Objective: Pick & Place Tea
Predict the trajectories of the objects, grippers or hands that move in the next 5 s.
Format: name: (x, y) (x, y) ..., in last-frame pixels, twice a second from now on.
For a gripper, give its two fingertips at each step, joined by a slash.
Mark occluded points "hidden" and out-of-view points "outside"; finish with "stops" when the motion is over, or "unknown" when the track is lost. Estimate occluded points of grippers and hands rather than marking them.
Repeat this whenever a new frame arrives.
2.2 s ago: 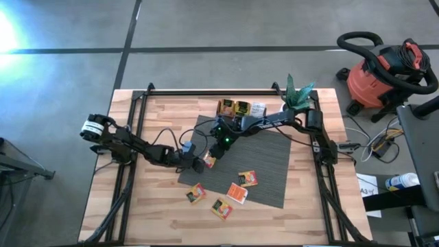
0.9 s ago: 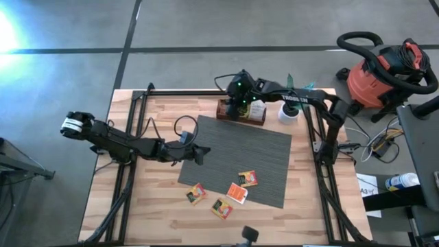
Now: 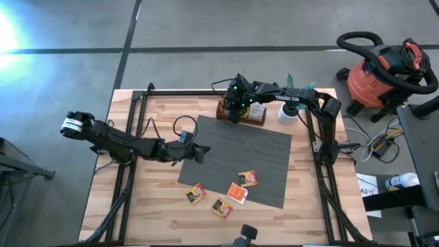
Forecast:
yellow and red tea packet: (195, 193) (195, 193) (195, 193) (195, 193) (195, 193) (195, 193) (196, 191) (200, 185) stops
robot's left gripper: (210, 148)/(210, 148) (210, 148)/(210, 148) (206, 161)/(206, 161) (195, 194)/(195, 194) (198, 207)/(198, 207) (194, 207)/(194, 207) (191, 200)/(191, 200) (188, 178)/(188, 178) (196, 189)/(196, 189) stops
robot's right gripper: (228, 108)/(228, 108) (228, 110)/(229, 106) (223, 110)/(225, 105) (219, 143)/(219, 139) (219, 169)/(220, 165) (216, 175)/(216, 172) (215, 176)/(216, 173) (216, 175)/(216, 172) (215, 175)/(215, 172) (212, 175)/(213, 172) (210, 177)/(211, 172)

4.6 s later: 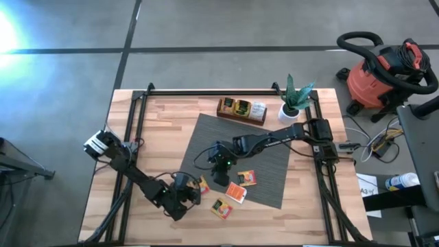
yellow and red tea packet: (200, 185) (200, 185) (199, 183) (198, 179) (200, 178) (201, 177) (202, 176) (202, 171) (204, 153) (206, 143) (206, 147)
robot's left gripper: (199, 191)/(199, 191) (198, 190)/(198, 190) (194, 188)/(194, 188) (193, 183)/(193, 183) (194, 183)/(194, 183) (197, 179)/(197, 179) (199, 178)/(199, 178) (200, 171)/(200, 171) (192, 160)/(192, 160) (187, 145)/(189, 146) (195, 144)/(197, 146)
robot's right gripper: (212, 175)/(213, 172) (209, 177)/(211, 172) (209, 178)/(211, 174) (208, 177)/(210, 172) (203, 173)/(206, 170) (202, 174)/(204, 171) (203, 175)/(204, 173) (202, 171)/(202, 171) (201, 148)/(201, 148) (210, 143)/(210, 143) (208, 146)/(208, 146)

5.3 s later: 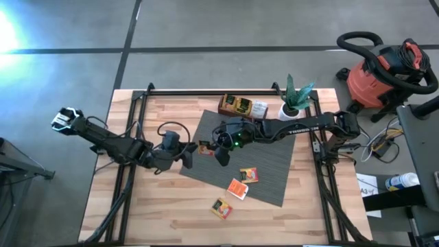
yellow and red tea packet: (206, 148) (209, 149) (211, 151) (209, 151) (206, 149) (208, 149) (215, 154) (224, 154) (226, 154) (226, 152) (226, 135)
robot's left gripper: (195, 144)/(198, 145) (201, 148)/(203, 151) (204, 149)/(206, 151) (205, 151)/(206, 154) (206, 151)/(206, 151) (205, 152)/(205, 152) (213, 157)/(213, 157) (224, 155)/(224, 156) (224, 155)/(225, 156) (225, 155)/(225, 155) (217, 152)/(219, 155)
robot's right gripper: (208, 148)/(208, 148) (209, 150)/(209, 150) (213, 149)/(213, 149) (212, 149)/(212, 149) (210, 147)/(210, 147) (211, 151)/(212, 146) (219, 150)/(220, 142) (225, 152)/(226, 145) (228, 151)/(228, 148) (228, 149)/(228, 149) (228, 134)/(228, 134)

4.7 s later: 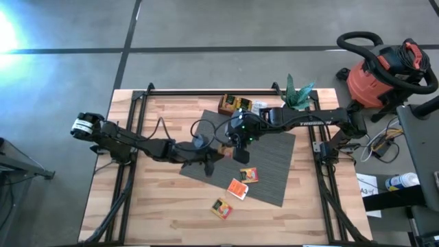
yellow and red tea packet: (226, 150) (227, 124) (228, 103) stops
robot's left gripper: (223, 153)/(224, 155) (216, 157)/(218, 160) (200, 153)/(203, 155) (201, 157)/(205, 158) (204, 167)/(207, 168) (204, 161)/(207, 162) (201, 169)/(204, 170) (204, 180)/(208, 181) (206, 177)/(209, 178) stops
robot's right gripper: (228, 146)/(228, 146) (229, 125)/(229, 125) (230, 112)/(230, 112) (231, 104)/(231, 104) (232, 100)/(232, 100) (230, 100)/(230, 100) (228, 96)/(228, 96) (231, 98)/(231, 98) (230, 99)/(230, 99) (231, 105)/(231, 105) (228, 105)/(228, 105)

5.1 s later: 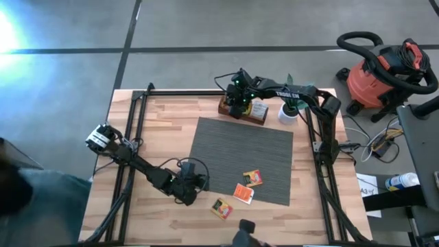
yellow and red tea packet: (230, 104) (230, 104) (230, 104) (230, 104) (230, 103) (230, 103) (230, 103) (224, 110) (221, 119) stops
yellow and red tea packet: (252, 178) (252, 178) (252, 178) (252, 178) (252, 178) (252, 178) (252, 178) (253, 180) (256, 187) stops
orange and white tea packet: (244, 193) (244, 193) (244, 193) (244, 193) (244, 193) (244, 193) (244, 193) (244, 196) (248, 204) (250, 206) (252, 207)
grey placemat: (241, 161) (241, 161) (241, 161) (241, 161) (241, 161) (241, 161) (241, 161) (241, 163) (241, 171) stops
wooden tea box: (243, 110) (243, 110) (243, 110) (243, 110) (243, 110) (243, 110) (243, 110) (239, 115) (237, 123) stops
robot's right gripper: (227, 105)/(227, 105) (227, 107)/(227, 107) (226, 107)/(227, 106) (227, 105)/(229, 100) (239, 88)/(242, 85) (245, 95)/(248, 94) (242, 99)/(245, 98) (236, 106)/(238, 105) (232, 113)/(234, 112) (229, 99)/(231, 98) (232, 113)/(233, 111)

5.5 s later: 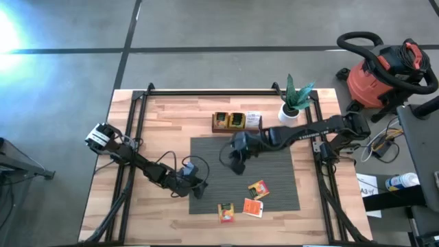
robot's left gripper: (204, 183)/(207, 185) (205, 182)/(207, 185) (217, 197)/(218, 200) (223, 223)/(225, 226) (227, 226)/(229, 229) (226, 224)/(228, 228) stops
robot's right gripper: (230, 155)/(230, 154) (235, 182)/(235, 180) (236, 196)/(237, 194) (238, 203)/(239, 198) (239, 206)/(242, 202) (231, 208)/(233, 203) (227, 211)/(229, 205) (223, 212)/(225, 206) (223, 209)/(224, 204) (224, 208)/(225, 203) (224, 213)/(225, 209)

